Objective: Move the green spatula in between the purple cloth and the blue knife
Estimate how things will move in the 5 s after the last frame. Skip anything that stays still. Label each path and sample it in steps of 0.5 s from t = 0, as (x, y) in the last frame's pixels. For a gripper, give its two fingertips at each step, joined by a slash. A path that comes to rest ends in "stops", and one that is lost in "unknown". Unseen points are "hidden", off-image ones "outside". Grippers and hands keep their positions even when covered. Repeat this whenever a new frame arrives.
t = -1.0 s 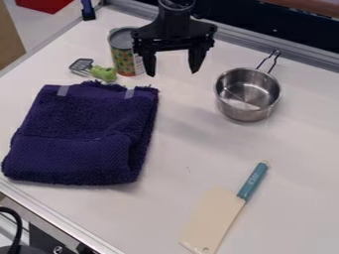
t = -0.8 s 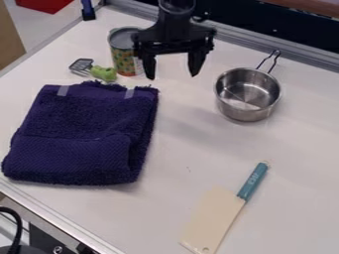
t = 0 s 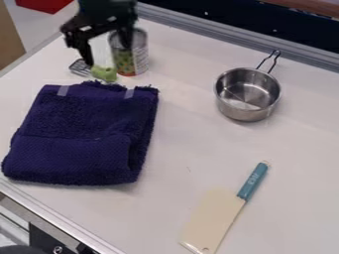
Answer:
green-handled spatula: (94, 71) (94, 71) (94, 71) (94, 71) (94, 71) (96, 71) (98, 72) (102, 62) (118, 62) (158, 88) (187, 119)
black robot gripper: (90, 65)/(128, 49) (85, 67)/(110, 47) (74, 67)/(93, 48) (75, 70)/(92, 50) (77, 77)/(93, 57) (79, 80)/(94, 62) (82, 80)/(96, 66) (85, 72)/(100, 58) (99, 71)/(119, 57) (140, 89)/(170, 78) (174, 114)/(205, 111)

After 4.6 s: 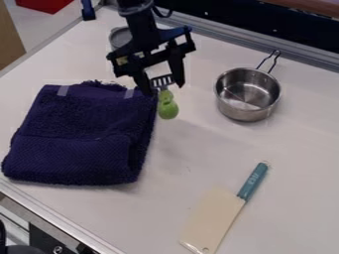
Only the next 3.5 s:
green-handled spatula: (165, 98) (192, 124) (219, 151) (227, 161) (225, 157) (229, 152) (232, 155) (232, 155)
black robot gripper: (149, 96)/(181, 87) (180, 119)/(211, 117) (210, 141)/(242, 146) (220, 150)/(251, 157) (218, 147)/(248, 154) (220, 139)/(253, 145) (218, 124)/(263, 128) (193, 90)/(238, 88)

